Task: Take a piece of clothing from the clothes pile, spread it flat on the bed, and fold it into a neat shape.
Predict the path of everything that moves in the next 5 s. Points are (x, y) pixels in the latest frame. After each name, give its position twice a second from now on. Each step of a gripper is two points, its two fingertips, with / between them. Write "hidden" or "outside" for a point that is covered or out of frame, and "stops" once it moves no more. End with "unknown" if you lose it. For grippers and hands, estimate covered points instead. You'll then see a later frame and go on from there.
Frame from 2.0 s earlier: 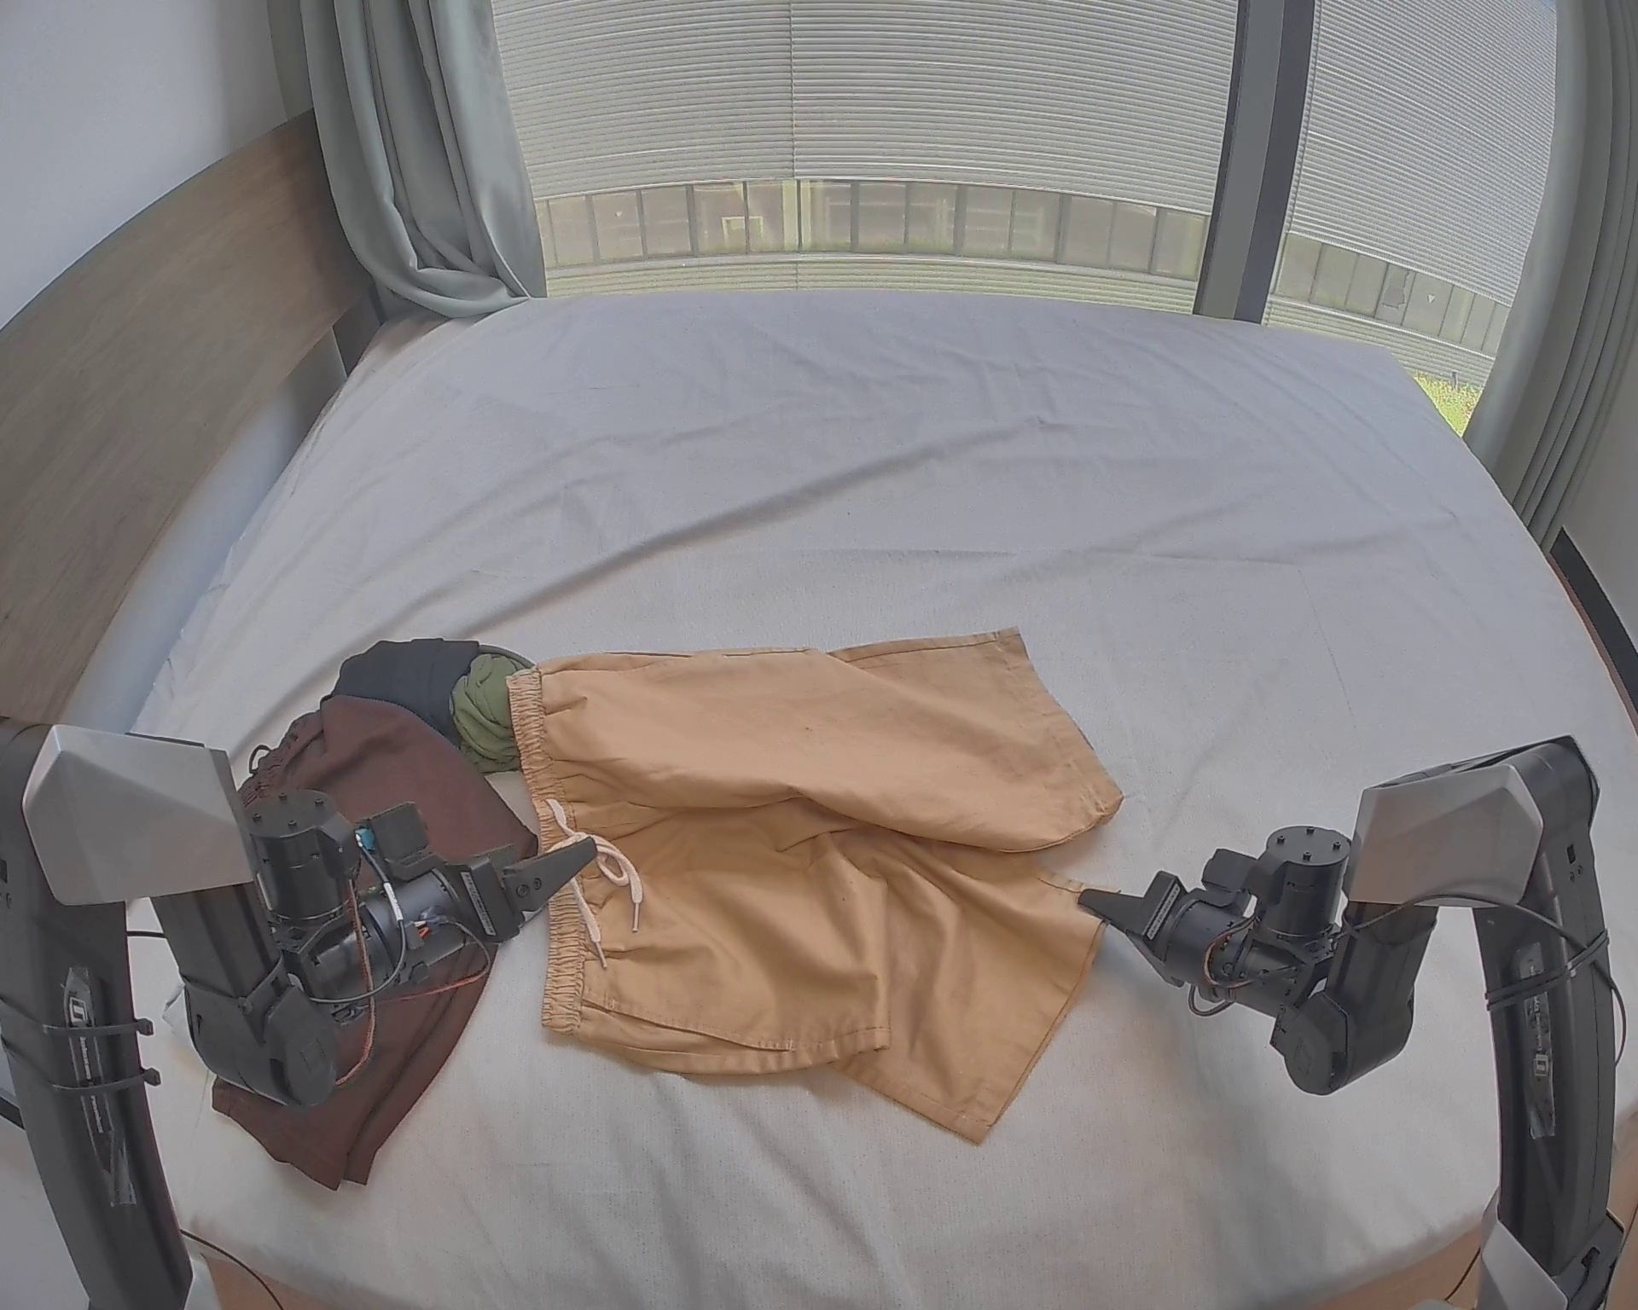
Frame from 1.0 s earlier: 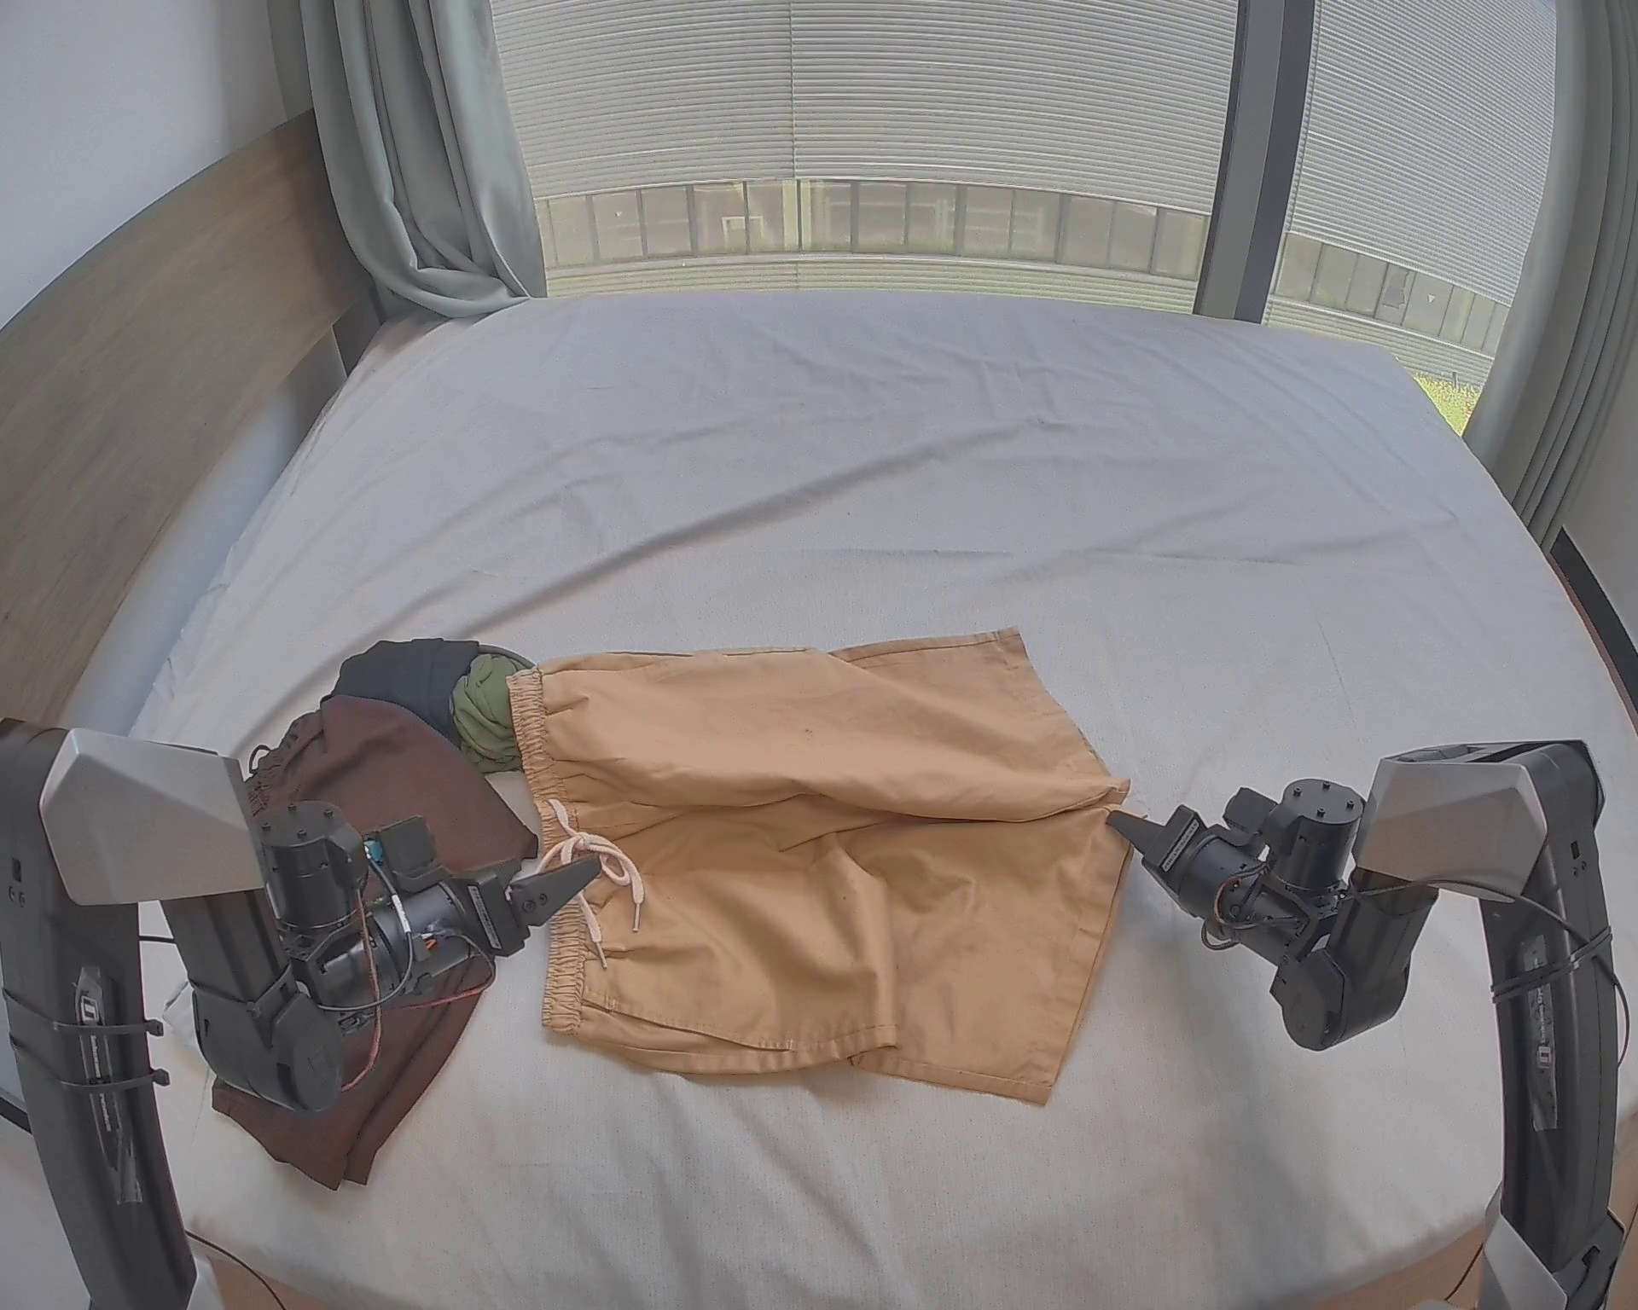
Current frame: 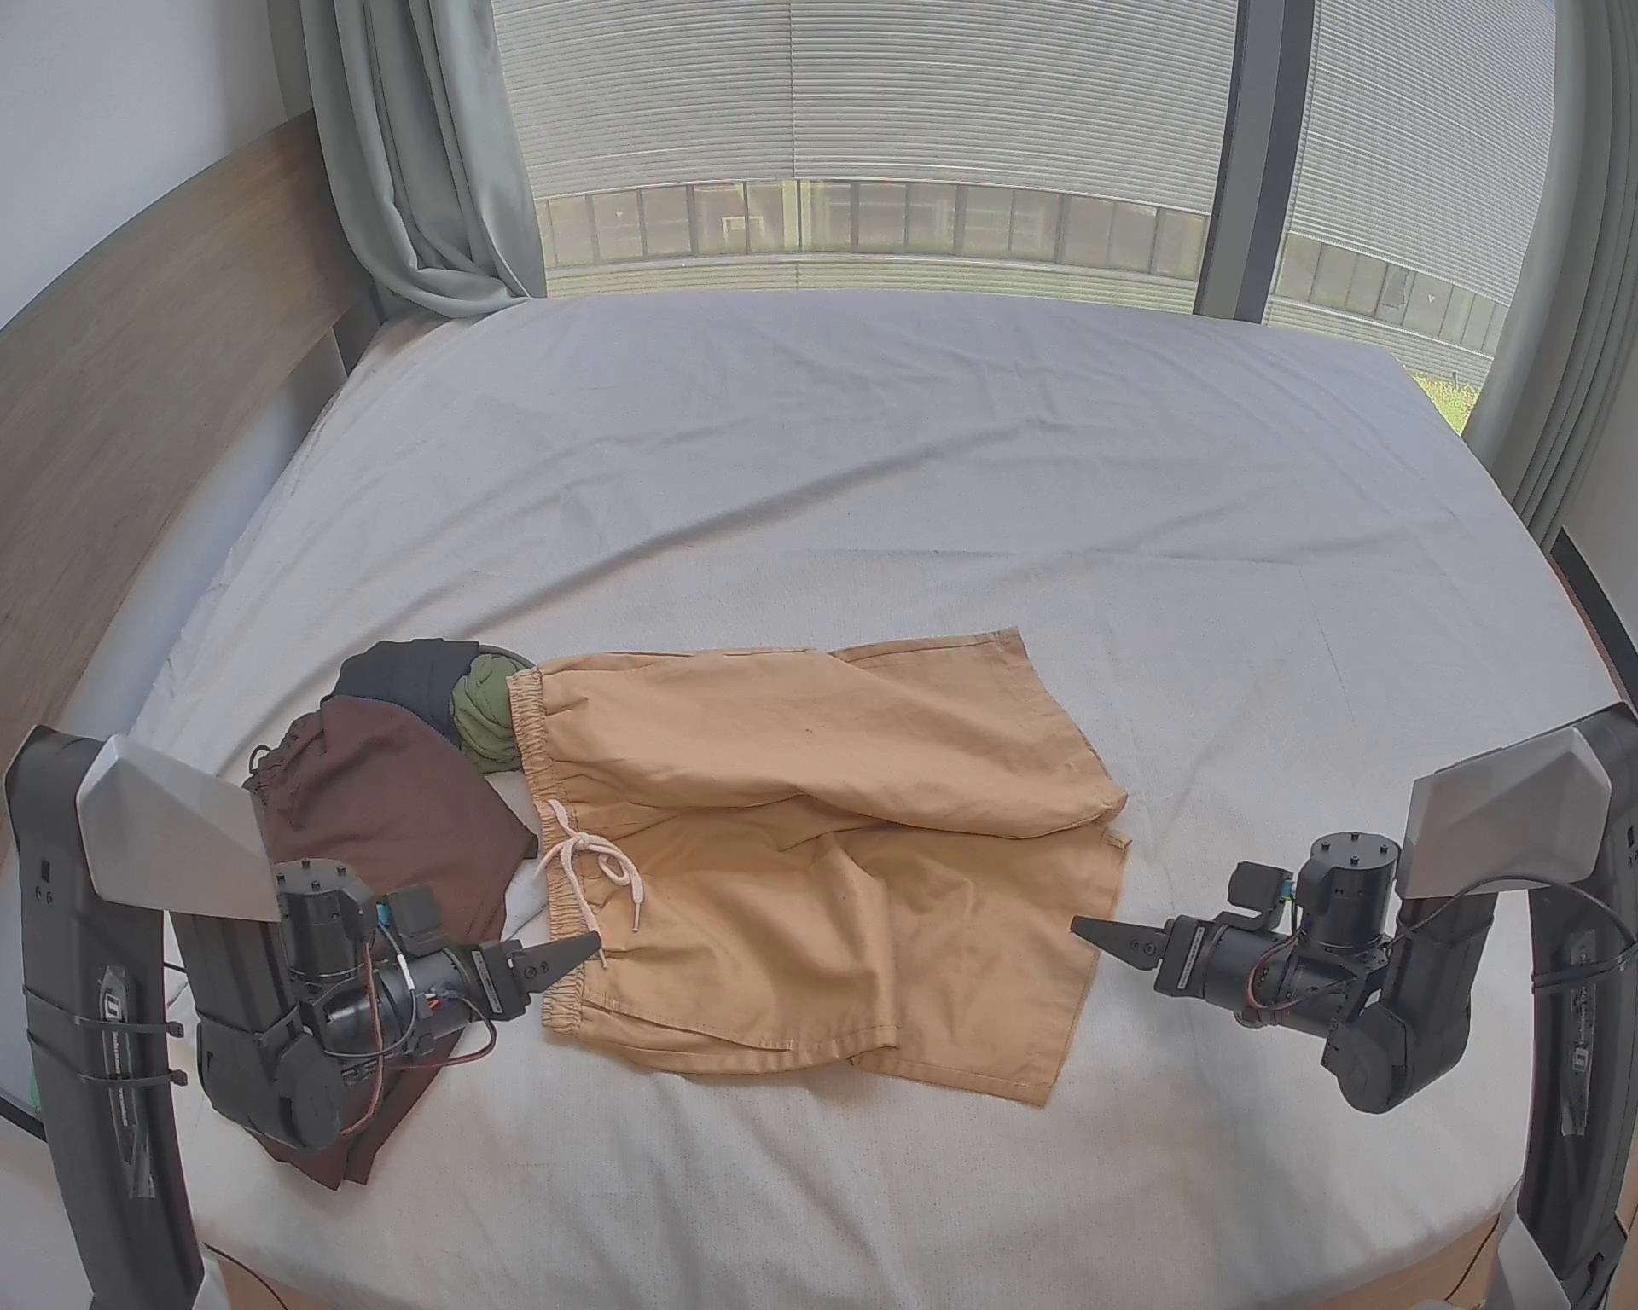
tan drawstring shorts: (824, 862) (824, 862) (825, 862) (826, 861) (827, 860) (827, 860) (827, 860) (827, 860) (828, 867) (824, 893) (822, 917)
robot's left gripper: (520, 945)/(595, 940) (542, 1007)/(616, 998) (560, 1013)/(605, 1007) (571, 1005)/(576, 1005) (569, 1001)/(574, 1000) (570, 1002)/(575, 1001) (570, 1002)/(576, 1002) (570, 1003)/(576, 1002) (564, 1006)/(569, 1005) (529, 1050)/(534, 1050) (496, 1092)/(501, 1093)
robot's right gripper: (1078, 919)/(1142, 927) (1078, 922)/(1142, 929) (1077, 928)/(1141, 936) (1064, 1007)/(1127, 1002) (1013, 1078)/(1080, 1065) (989, 1078)/(1058, 1067) (991, 1080)/(1050, 1070) (1023, 1075)/(1027, 1075) (1057, 1091)/(1061, 1090) (1107, 1108)/(1111, 1107) (1133, 1121)/(1137, 1120)

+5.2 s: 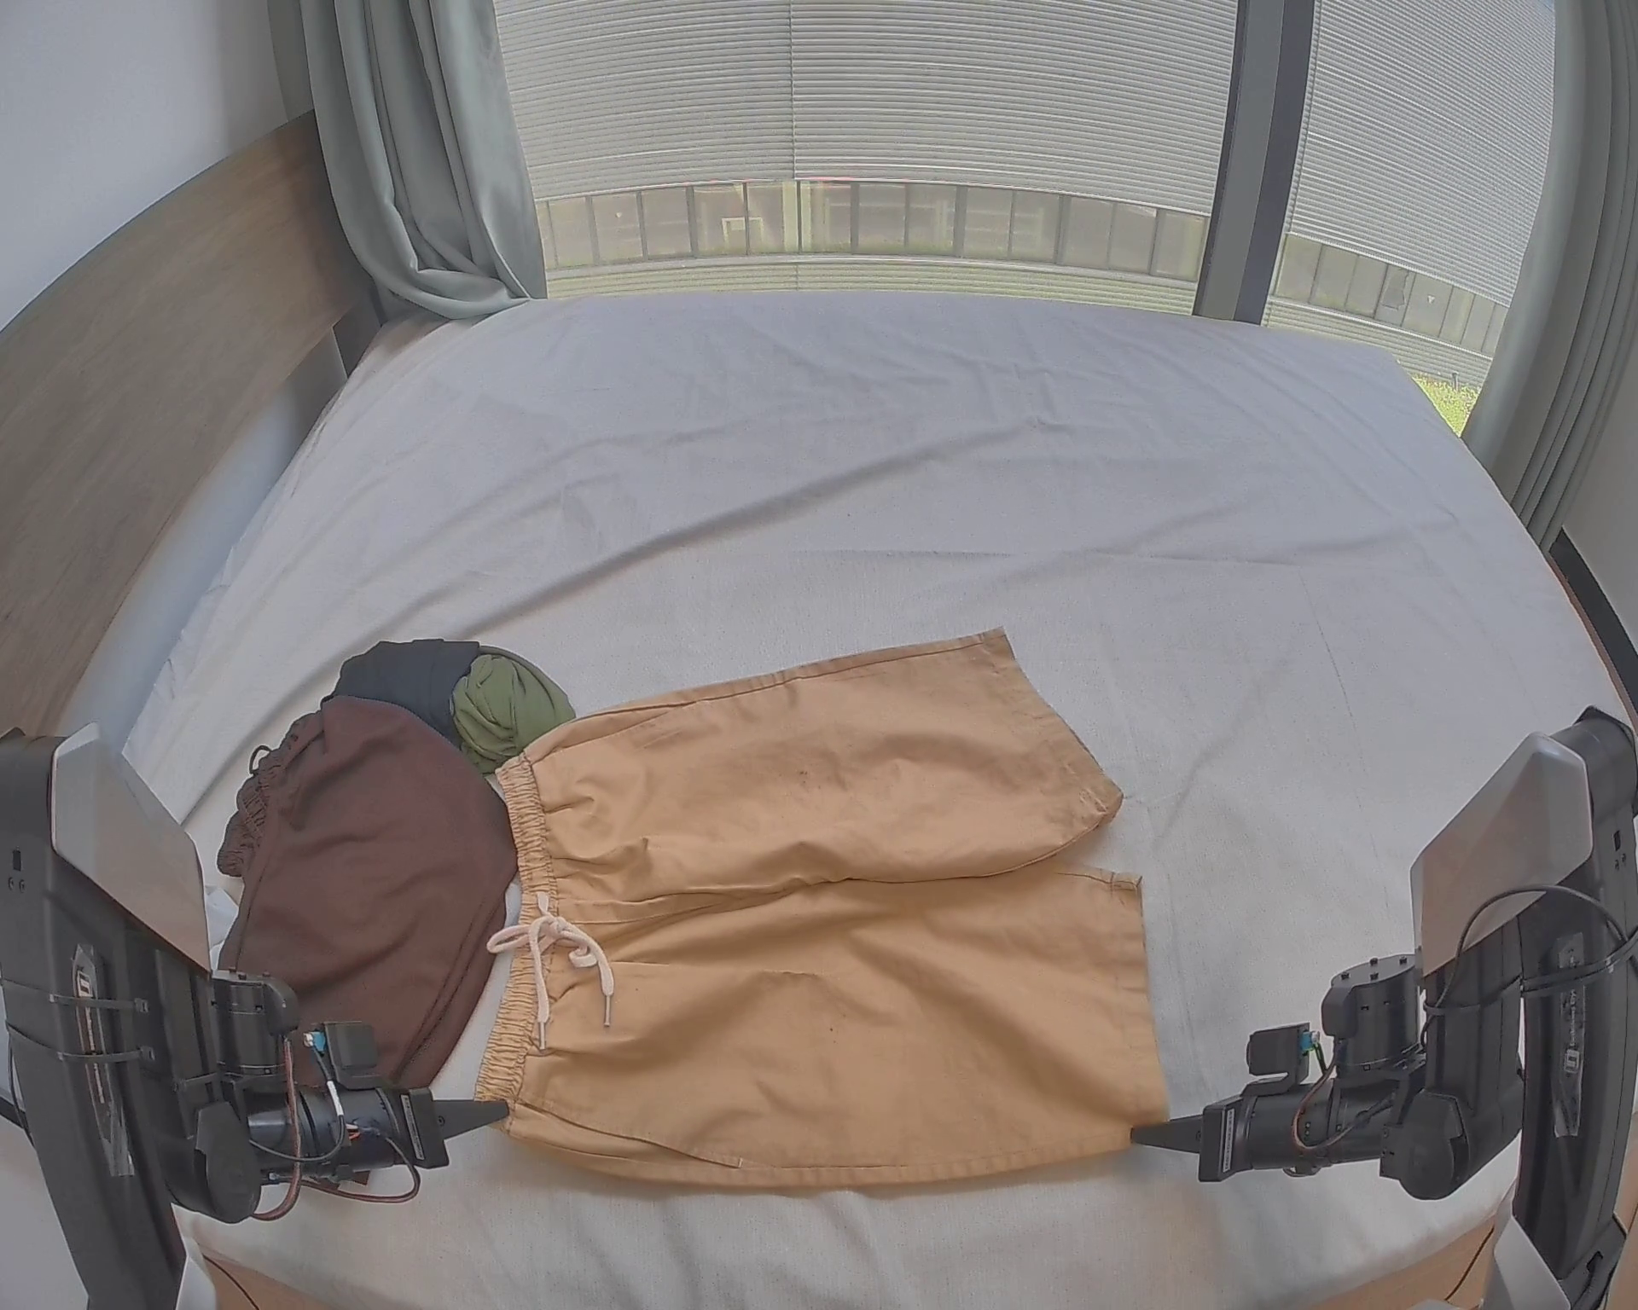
tan drawstring shorts: (822, 926) (824, 938) (824, 941) (823, 933) (820, 917) (817, 901) (818, 881) (821, 857) (822, 832) (823, 811) (828, 798)
robot's left gripper: (497, 1109)/(502, 1109) (496, 1129)/(501, 1129) (500, 1136)/(505, 1137) (497, 1111)/(502, 1112) (495, 1052)/(500, 1051) (499, 1002)/(503, 1001) (498, 979)/(502, 977) (495, 939)/(499, 935) (491, 909)/(495, 905) (484, 870)/(487, 866) (480, 841)/(484, 836)
robot's right gripper: (1137, 1129)/(1141, 1128) (1148, 1154)/(1152, 1153) (1144, 1156)/(1148, 1154) (1148, 1119)/(1151, 1117) (1148, 1064)/(1152, 1063) (1156, 1010)/(1160, 1009) (1161, 952)/(1164, 951) (1160, 890)/(1163, 890) (1162, 772)/(1164, 773) (1142, 686)/(1144, 686) (1118, 638)/(1120, 640)

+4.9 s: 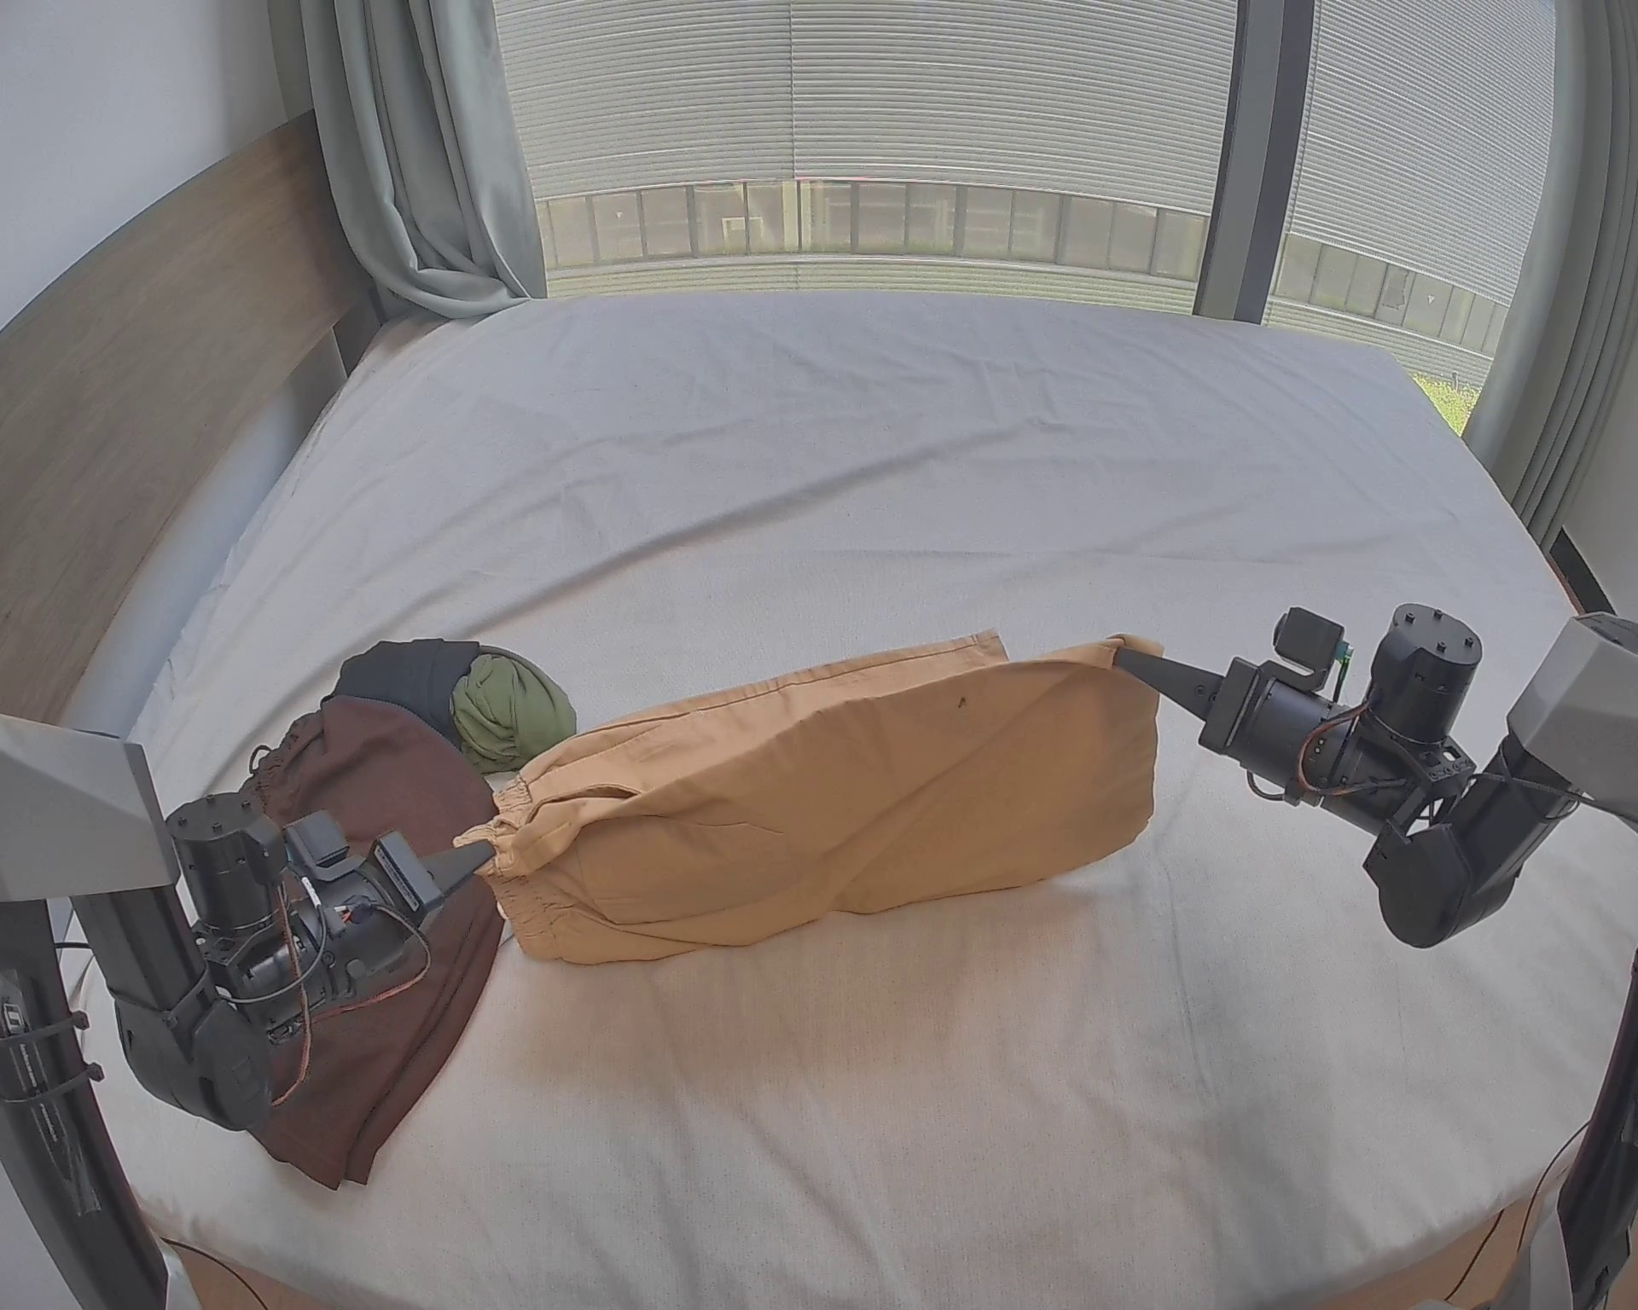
robot's left gripper: (482, 848)/(485, 844) (489, 832)/(492, 827) (497, 817)/(501, 812) (504, 811)/(507, 806) (489, 800)/(492, 795) (479, 798)/(483, 793) (475, 806)/(493, 775) (463, 807)/(501, 731) (477, 787)/(527, 723) (456, 803)/(547, 808) (452, 833)/(550, 861)
robot's right gripper: (1122, 646)/(1124, 647) (1100, 612)/(1103, 614) (1078, 587)/(1081, 589) (1056, 608)/(1059, 610) (1051, 605)/(1054, 607) (1046, 604)/(1049, 606) (1024, 597)/(1054, 612) (1029, 608)/(1081, 634) (1097, 706)/(1146, 715) (1117, 754)/(1166, 758) (1100, 814)/(1152, 819)

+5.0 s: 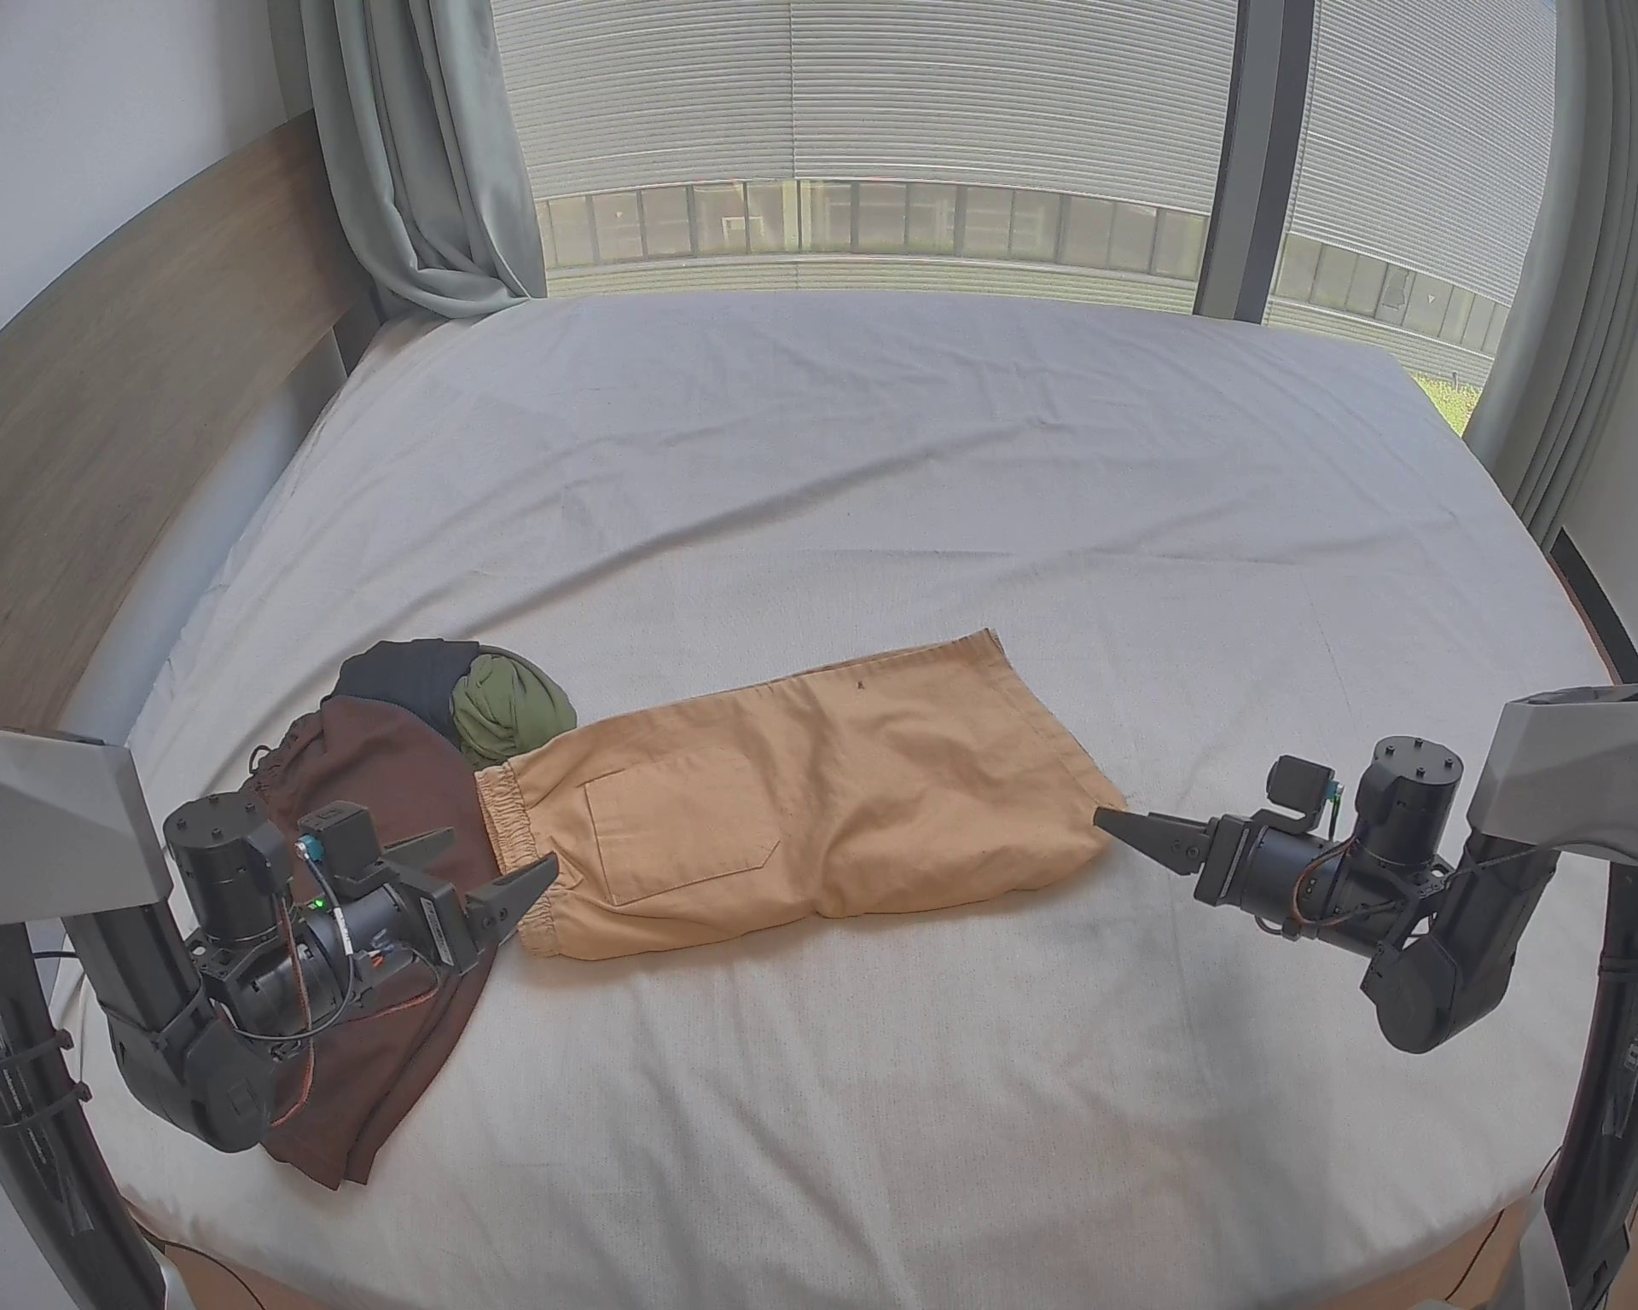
tan drawstring shorts: (804, 801) (804, 801) (804, 801) (804, 801) (804, 801) (804, 801) (806, 803) (843, 835) (879, 870) (915, 908) (926, 926)
robot's left gripper: (452, 833)/(550, 861) (446, 834)/(543, 859) (436, 833)/(533, 855) (433, 833)/(529, 855) (434, 838)/(530, 859) (439, 844)/(534, 866) (443, 853)/(538, 875) (444, 854)/(539, 875) (456, 861)/(548, 886) (472, 863)/(561, 890) (495, 885)/(577, 920)
robot's right gripper: (1100, 814)/(1152, 819) (1078, 858)/(1133, 867) (1034, 864)/(1090, 875) (996, 868)/(1055, 886) (927, 822)/(988, 847) (928, 824)/(971, 842) (954, 850)/(957, 851) (989, 877)/(993, 879) (1046, 939)/(1050, 941) (1091, 989)/(1096, 990) (1058, 1019)/(1129, 1029)

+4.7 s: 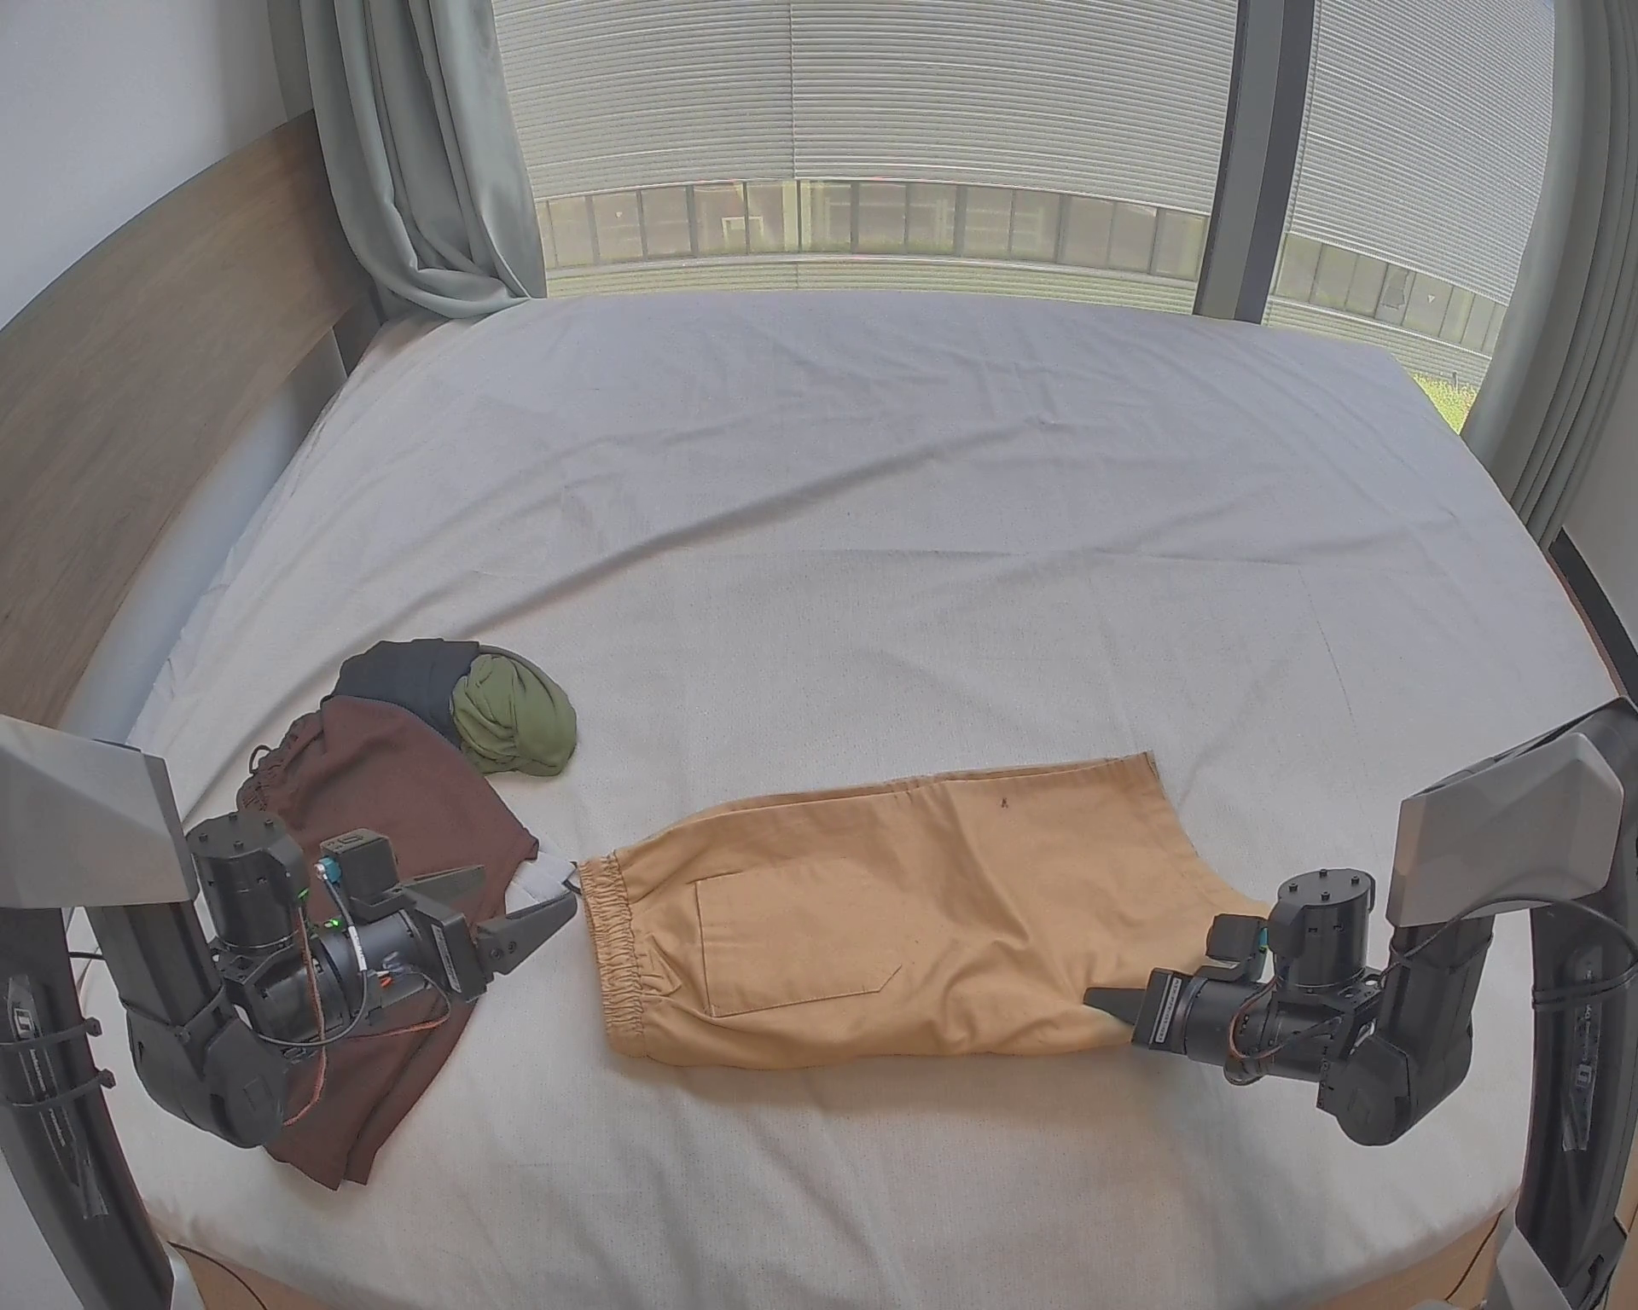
robot's left gripper: (484, 870)/(569, 900) (501, 887)/(580, 923) (505, 889)/(579, 926) (509, 900)/(582, 936) (525, 931)/(597, 965) (564, 948)/(631, 958) (580, 982)/(647, 989) (614, 994)/(679, 1002) (654, 977)/(718, 983) (652, 972)/(718, 977) (664, 982)/(687, 983)
robot's right gripper: (1090, 991)/(1095, 992) (1054, 1066)/(1132, 1067) (994, 1146)/(1075, 1115) (996, 1024)/(1070, 996) (1037, 936)/(1108, 921) (1045, 929)/(1115, 916) (1038, 941)/(1109, 928) (1030, 963)/(1104, 945) (1024, 970)/(1098, 953) stops

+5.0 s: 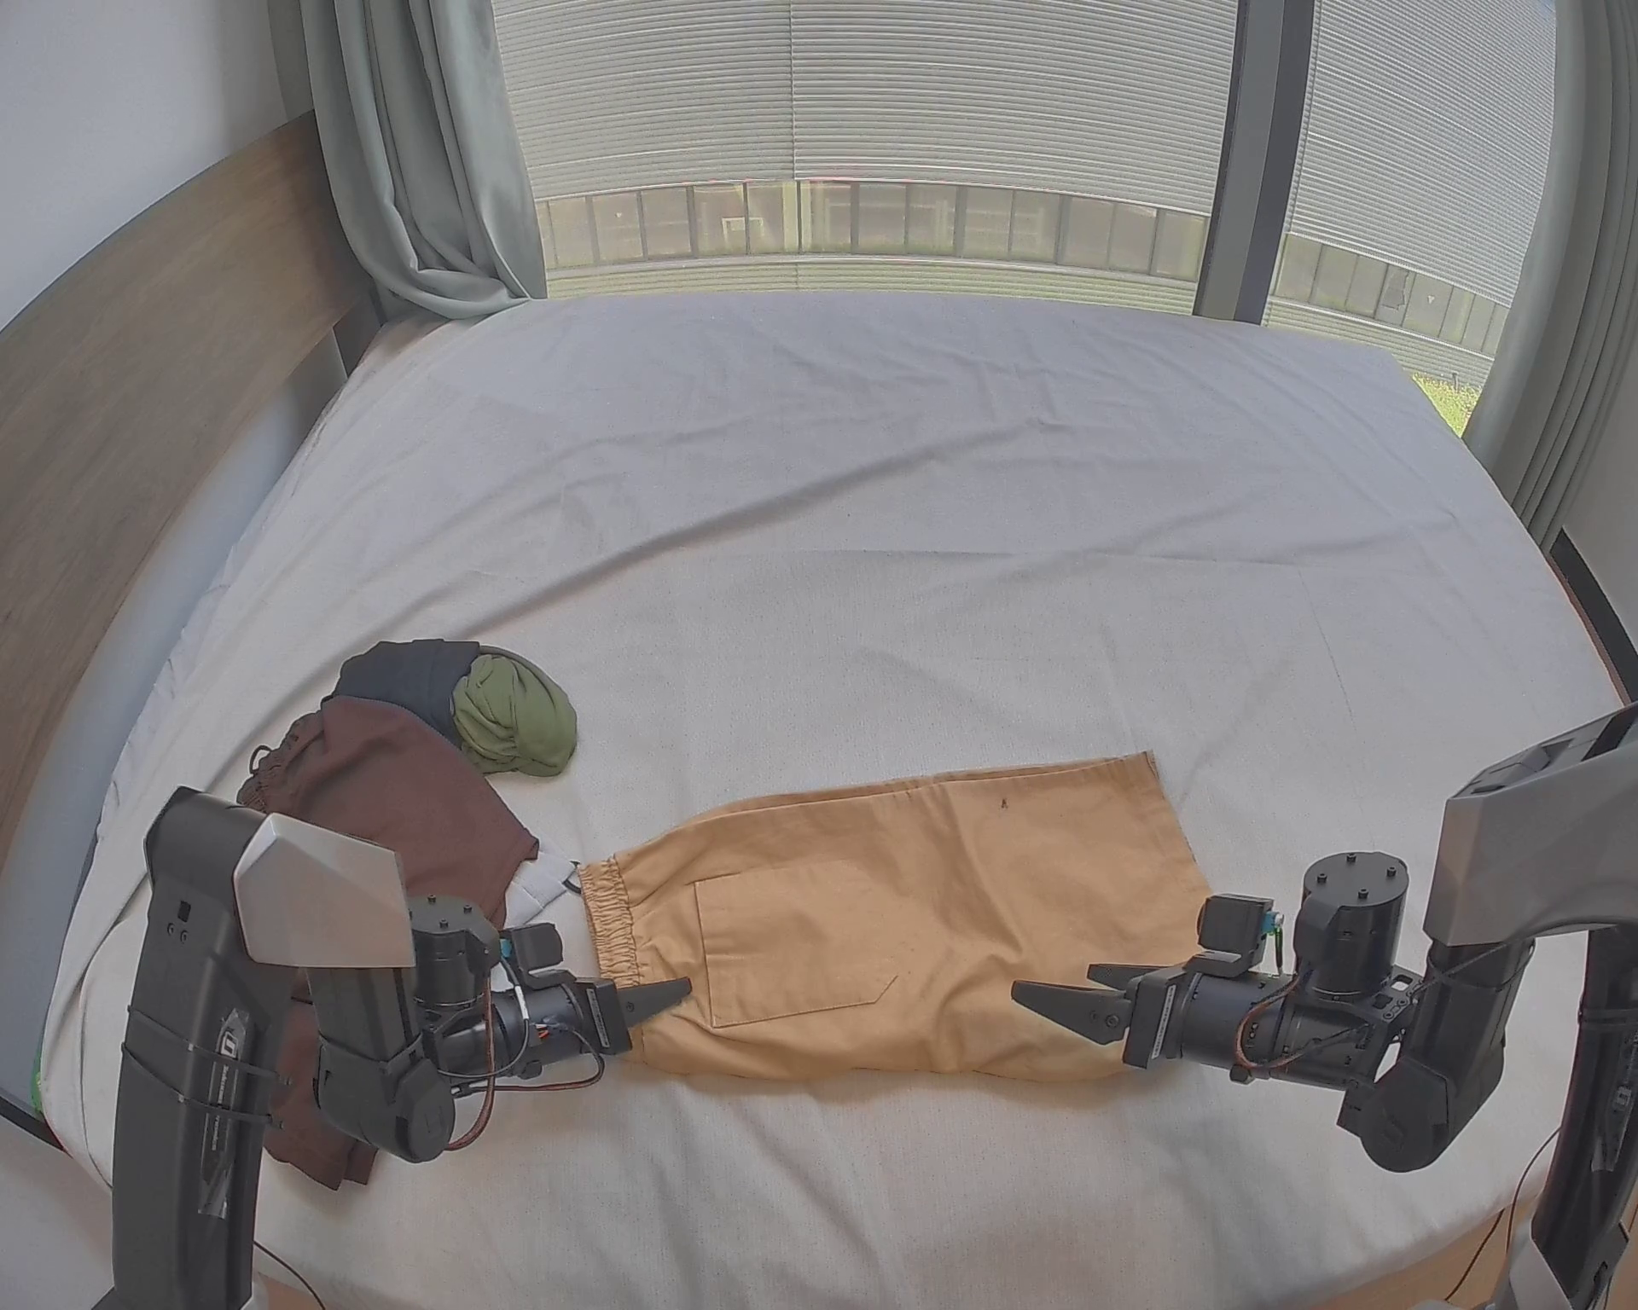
tan drawstring shorts: (926, 931) (921, 929) (914, 929) (890, 934) (826, 946) (781, 956) (795, 963) (824, 963) (857, 958) (896, 952) (928, 958)
robot's left gripper: (668, 982)/(683, 983) (666, 974)/(675, 976) (654, 967)/(663, 968) (629, 955)/(637, 955) (562, 944)/(569, 944) (509, 950)/(514, 950) (576, 957)/(581, 958) (634, 935)/(640, 937) (717, 922)/(724, 925) (821, 903)/(828, 905) (908, 930)/(916, 933)
robot's right gripper: (1019, 982)/(1094, 964) (1019, 986)/(1093, 971) (1018, 986)/(1093, 971) (1013, 991)/(1089, 975) (1009, 1000)/(1085, 983) (1007, 1009)/(1083, 989) (1007, 1010)/(1083, 990) (1010, 1002)/(1086, 982) (1044, 959)/(1118, 947) (1069, 917)/(1141, 912) (1085, 898)/(1155, 896)

